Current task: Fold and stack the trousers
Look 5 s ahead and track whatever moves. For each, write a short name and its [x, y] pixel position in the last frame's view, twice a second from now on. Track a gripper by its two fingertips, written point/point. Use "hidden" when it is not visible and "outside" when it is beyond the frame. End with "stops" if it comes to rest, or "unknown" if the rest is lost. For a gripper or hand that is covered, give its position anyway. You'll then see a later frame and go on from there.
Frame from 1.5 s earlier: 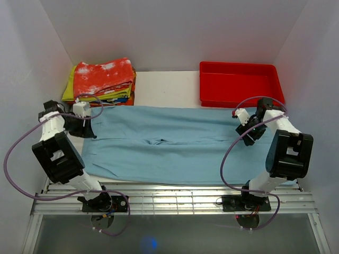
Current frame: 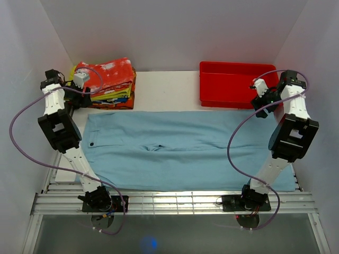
light blue trousers: [181, 152] [180, 152] [180, 153] [179, 153] [181, 152] [180, 153] [176, 155] [175, 156] [175, 157] [178, 155] [180, 149]
robot's left gripper: [85, 100]/[93, 105] [97, 116]/[100, 119] [98, 117]/[100, 119] [98, 118]/[99, 119] [98, 118]/[99, 119] [98, 118]/[99, 119] [99, 119]/[99, 120] [98, 119]/[99, 120] [98, 119]/[99, 120] [98, 118]/[99, 119] [94, 108]/[95, 108]
robot's right gripper: [256, 117]/[264, 108] [263, 115]/[270, 106] [260, 128]/[261, 126] [258, 148]/[259, 146] [268, 121]/[272, 112] [262, 133]/[264, 128] [263, 159]/[263, 159] [270, 143]/[272, 138] [271, 144]/[274, 135] [273, 139]/[273, 139] [269, 103]/[269, 103]

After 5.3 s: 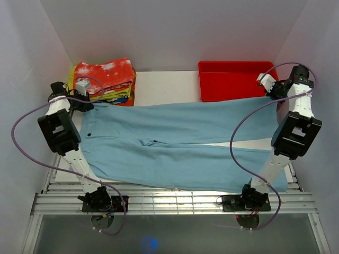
light blue trousers: [181, 144] [177, 146] [177, 161] [176, 160] [180, 142] [180, 141] [179, 147] stops
robot's left gripper: [92, 106]/[93, 107] [82, 107]/[83, 107] [70, 135]/[71, 136] [82, 162]/[82, 162] [88, 138]/[89, 138] [78, 116]/[79, 117] [80, 149]/[88, 155] [67, 125]/[78, 136] [98, 143]/[105, 153] [116, 151]/[118, 162] [116, 151]/[118, 162]
robot's right gripper: [273, 98]/[273, 98] [283, 110]/[283, 110] [286, 157]/[286, 157] [272, 177]/[272, 177] [278, 150]/[278, 150] [288, 136]/[288, 136] [277, 166]/[282, 156] [287, 141]/[293, 128] [229, 154]/[229, 147] [201, 160]/[200, 154] [197, 163]/[197, 157]

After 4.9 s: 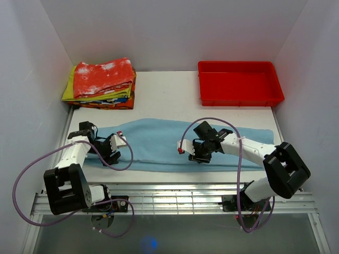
robot's left gripper: [116, 151]/[119, 162] [116, 151]/[119, 162] [117, 152]/[119, 162] [117, 151]/[118, 158] [114, 152]/[115, 163] [114, 157]/[114, 158] [111, 147]/[111, 147] [115, 171]/[115, 171] [114, 164]/[115, 169] [114, 125]/[121, 140] [120, 133]/[131, 141]
robot's right gripper: [198, 162]/[198, 156] [197, 164]/[197, 159] [199, 168]/[198, 162] [200, 164]/[200, 164] [200, 163]/[200, 163] [200, 160]/[200, 160] [201, 154]/[201, 154] [203, 165]/[203, 165] [204, 168]/[203, 158] [246, 140]/[253, 135] [274, 161]/[281, 163]

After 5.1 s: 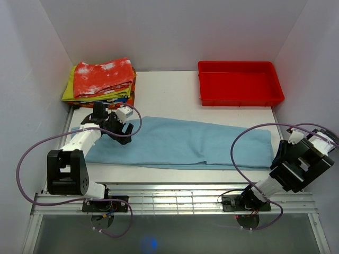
light blue trousers: [176, 144] [175, 144] [175, 144] [175, 144] [176, 144] [178, 144] [189, 143] stops
robot's left gripper: [120, 132]/[131, 140] [118, 133]/[130, 142] [114, 139]/[126, 147] [114, 137]/[126, 145] [112, 123]/[125, 128] [78, 141]/[92, 139] [76, 148]/[88, 144] [81, 147]/[88, 142] [82, 147]/[88, 141] stops
robot's right gripper: [273, 164]/[279, 165] [268, 166]/[269, 167] [274, 164]/[275, 164] [271, 169]/[277, 171] [253, 143]/[264, 139] [242, 147]/[250, 144] [245, 142]/[256, 136] [164, 129]/[166, 114] [126, 156]/[125, 142] [115, 164]/[113, 149] [106, 152]/[106, 152]

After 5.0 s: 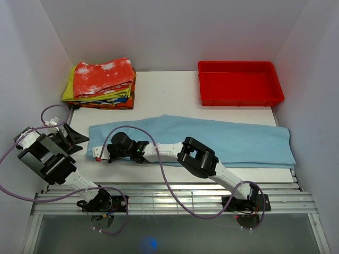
light blue trousers: [191, 143] [192, 141] [192, 141] [191, 141] [191, 141] [191, 141] [191, 141] [187, 146] [181, 155] stops
robot's left gripper: [83, 147]/[89, 138] [84, 145]/[88, 135] [91, 136]/[91, 126] [94, 125]/[95, 118] [93, 117]/[93, 117] [92, 124]/[94, 120] [85, 113]/[92, 113] [98, 148]/[99, 148] [85, 137]/[92, 139] [88, 140]/[96, 142] [86, 141]/[94, 143]
robot's right gripper: [106, 152]/[106, 152] [106, 135]/[106, 135] [105, 131]/[105, 131] [105, 133]/[105, 133] [120, 143]/[122, 132] [162, 130]/[166, 121] [178, 137]/[181, 132] [176, 142]/[178, 139] [168, 121]/[173, 114] [158, 120]/[164, 118] [153, 127]/[156, 129]

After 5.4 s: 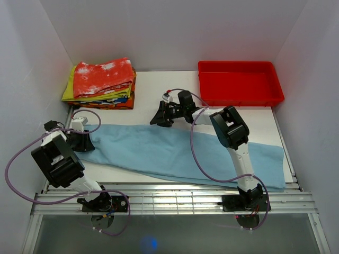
light blue trousers: [181, 155] [181, 155] [181, 155] [181, 154] [180, 154] [179, 153] [178, 153] [176, 153] [176, 150] stops
robot's left gripper: [88, 147]/[94, 148] [89, 147]/[94, 148] [89, 148]/[92, 148] [89, 149]/[89, 149] [79, 122]/[91, 127] [136, 109]/[141, 112] [148, 122]/[151, 124] [149, 129]/[149, 129] [145, 113]/[147, 115] [115, 99]/[126, 106] [99, 139]/[108, 140]
robot's right gripper: [150, 123]/[155, 126] [152, 127]/[155, 131] [150, 123]/[150, 123] [153, 121]/[154, 120] [173, 126]/[180, 116] [196, 163]/[197, 157] [198, 168]/[199, 163] [199, 164]/[199, 164] [197, 163]/[197, 163] [210, 149]/[215, 137] [232, 169]/[238, 162]

